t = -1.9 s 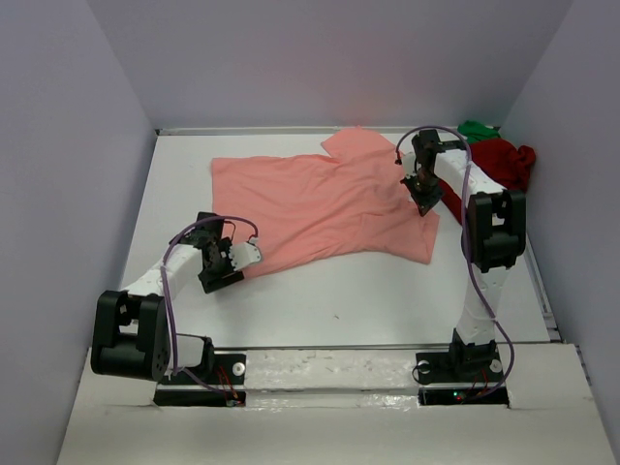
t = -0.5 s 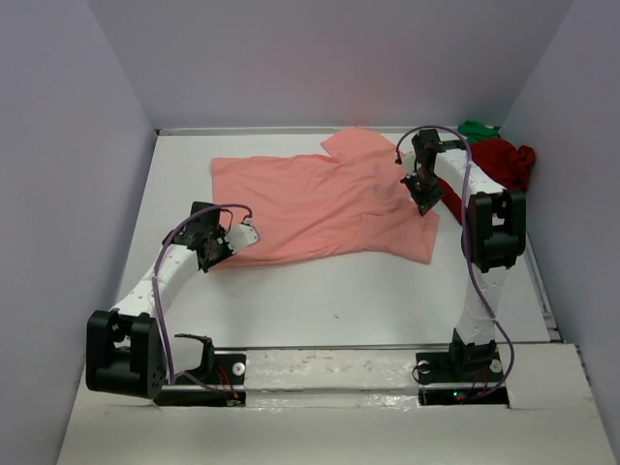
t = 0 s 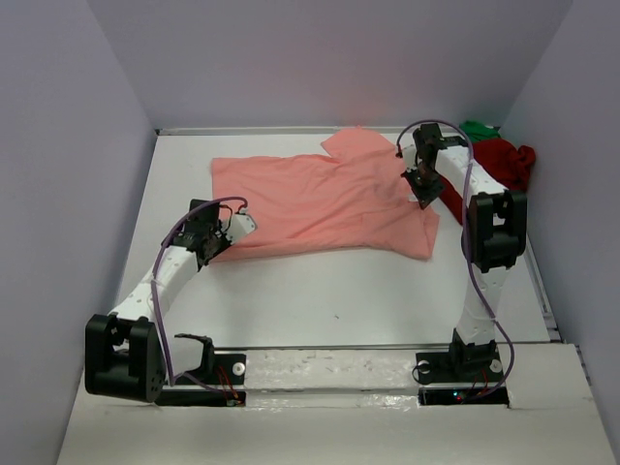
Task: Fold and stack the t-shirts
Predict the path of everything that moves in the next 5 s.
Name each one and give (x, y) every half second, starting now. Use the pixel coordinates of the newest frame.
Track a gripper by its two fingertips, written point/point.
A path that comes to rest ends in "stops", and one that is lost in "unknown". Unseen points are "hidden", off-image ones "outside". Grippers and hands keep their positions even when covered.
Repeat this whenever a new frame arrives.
left gripper: (204, 264)/(208, 264) (210, 258)/(214, 257) (220, 258)/(224, 257) (228, 253)/(232, 252) (221, 227)/(224, 225) (216, 215)/(219, 212) (214, 206)/(216, 203) (214, 204)/(216, 201) (214, 202)/(216, 199) (217, 209)/(206, 190) (221, 206)/(205, 181)
right gripper: (421, 208)/(425, 208) (420, 201)/(424, 201) (420, 179)/(424, 179) (418, 175)/(422, 175) (417, 177)/(421, 177) (417, 177)/(420, 177) (416, 181)/(420, 181) (413, 182)/(416, 182) (411, 181)/(416, 181) (404, 187)/(420, 177) (407, 181)/(424, 171)

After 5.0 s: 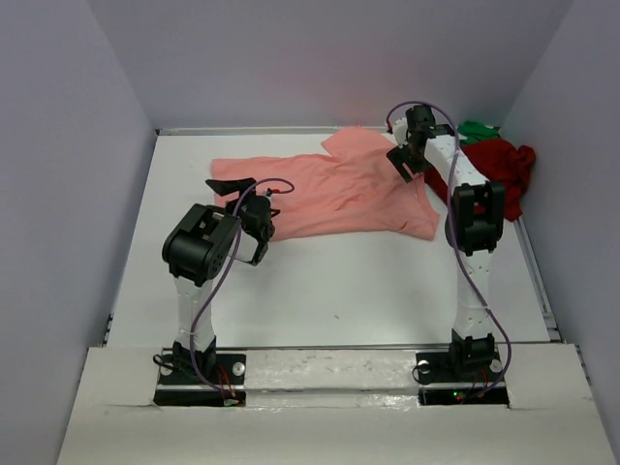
left gripper: (221, 206)/(205, 181) (180, 151)/(235, 170) (215, 203)/(246, 217) (223, 230)/(247, 240) (224, 231)/(247, 242) (224, 232)/(247, 243) (224, 232)/(247, 243) (224, 232)/(247, 244) (224, 233)/(247, 245) (224, 240)/(245, 254) (222, 248)/(238, 261)
right gripper: (407, 181)/(424, 171) (419, 180)/(441, 169) (423, 220)/(451, 204) (422, 236)/(446, 222) (424, 244)/(443, 232) (428, 242)/(442, 233) (432, 238)/(442, 232) (435, 234)/(442, 231) (439, 231)/(443, 230) stops

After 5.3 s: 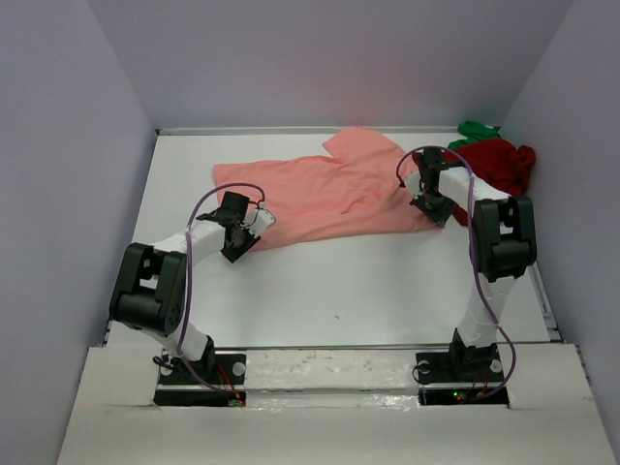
left gripper: (221, 252)/(232, 263) (220, 258)/(228, 263) (218, 257)/(225, 262) (217, 256)/(224, 261) (213, 252)/(222, 263) (211, 245)/(223, 261) (209, 237)/(220, 251) (214, 219)/(229, 230) (215, 209)/(234, 217) (213, 214)/(232, 221) (213, 215)/(232, 223)
right gripper: (440, 228)/(444, 227) (440, 228)/(444, 227) (441, 230)/(445, 229) (440, 232)/(445, 231) (437, 233)/(445, 231) (435, 225)/(449, 218) (435, 213)/(452, 201) (426, 192)/(445, 180) (409, 184)/(430, 173) (379, 189)/(401, 176) (370, 198)/(391, 182)

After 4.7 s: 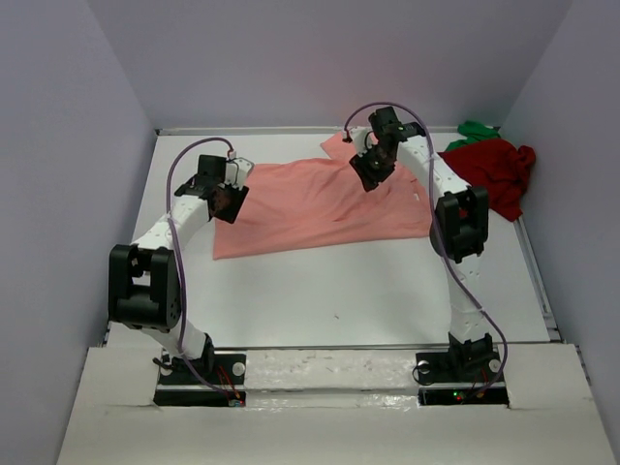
right gripper: (367, 191)/(389, 176) (371, 202)/(392, 184) (378, 208)/(399, 190) (384, 213)/(404, 195) (388, 219)/(409, 200) (394, 226)/(415, 207) (394, 223)/(415, 203) (389, 189)/(409, 174) (386, 201)/(406, 183) (385, 209)/(403, 192) (387, 212)/(396, 206)

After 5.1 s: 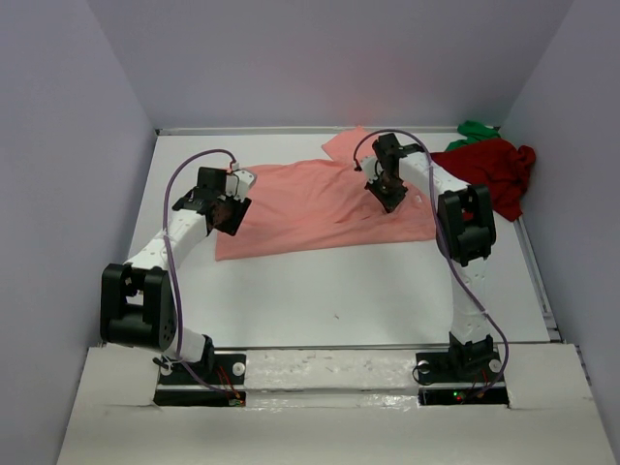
right gripper: (388, 212)/(394, 209) (388, 211)/(393, 209) (387, 196)/(391, 194) (388, 199)/(392, 197) (396, 215)/(400, 214) (398, 227)/(402, 225) (396, 237)/(400, 235) (392, 246)/(397, 244) (390, 247)/(402, 240) (387, 217)/(404, 202) (387, 223)/(402, 210)

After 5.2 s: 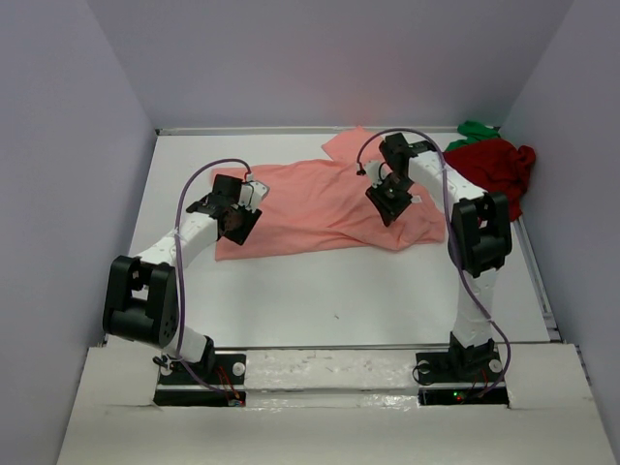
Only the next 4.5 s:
right gripper: (387, 226)/(401, 213) (385, 226)/(398, 214) (383, 226)/(396, 216) (384, 225)/(392, 219) (385, 225)/(388, 224) (385, 218)/(388, 217) (382, 204)/(386, 203) (379, 191)/(383, 190) (375, 189)/(379, 188) (369, 190)/(374, 189)

